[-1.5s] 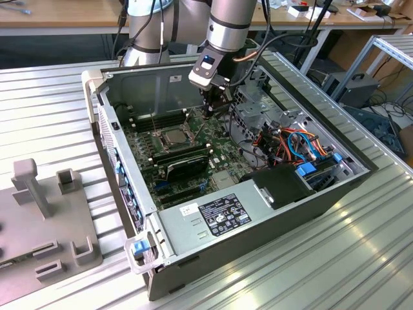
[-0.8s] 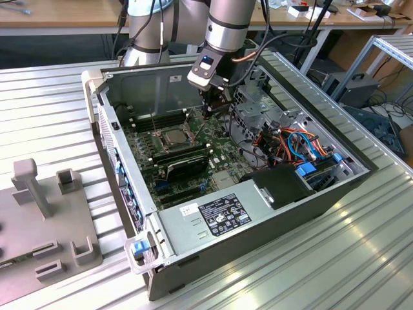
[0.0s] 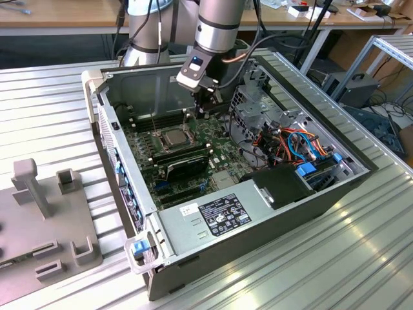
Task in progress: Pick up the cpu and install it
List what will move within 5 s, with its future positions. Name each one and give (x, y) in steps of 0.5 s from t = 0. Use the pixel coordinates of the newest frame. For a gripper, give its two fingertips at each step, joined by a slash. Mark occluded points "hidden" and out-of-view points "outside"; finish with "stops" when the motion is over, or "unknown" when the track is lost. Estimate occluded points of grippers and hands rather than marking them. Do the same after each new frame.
metal CPU socket retention frame: (190, 125) (186, 128) (182, 130) (179, 133) (175, 136) stops
gripper: (200, 116)/(200, 116) (195, 117)/(195, 117) (192, 118)/(192, 118) (190, 119)/(189, 118) (189, 119)/(189, 118) (189, 119)/(189, 118) (189, 119)/(189, 118) (187, 119)/(187, 119) stops

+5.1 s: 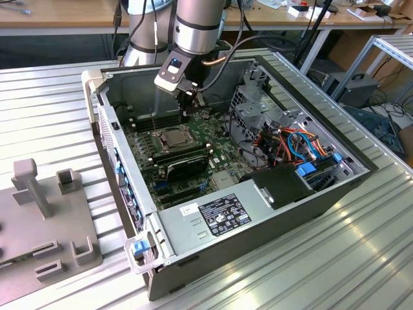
gripper: (184, 120)/(184, 120) (184, 120)/(183, 120) (180, 122)/(180, 122) (177, 125)/(177, 125) (174, 129)/(174, 129) (171, 133)/(171, 133) (169, 134)/(168, 134) (165, 136)/(165, 136) stops

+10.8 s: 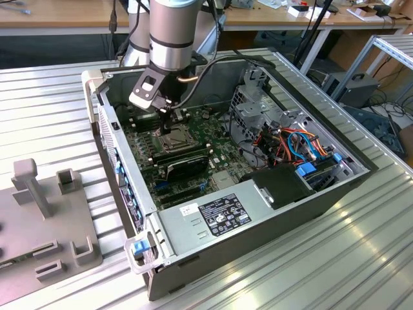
gripper: (166, 132)/(166, 132) (167, 130)/(167, 130) (167, 127)/(167, 127) (168, 125)/(168, 125) (168, 125)/(168, 125) (168, 125)/(168, 125) (169, 125)/(169, 125) (173, 124)/(173, 124) (177, 123)/(176, 123) (180, 122)/(180, 122) (182, 122)/(182, 122)

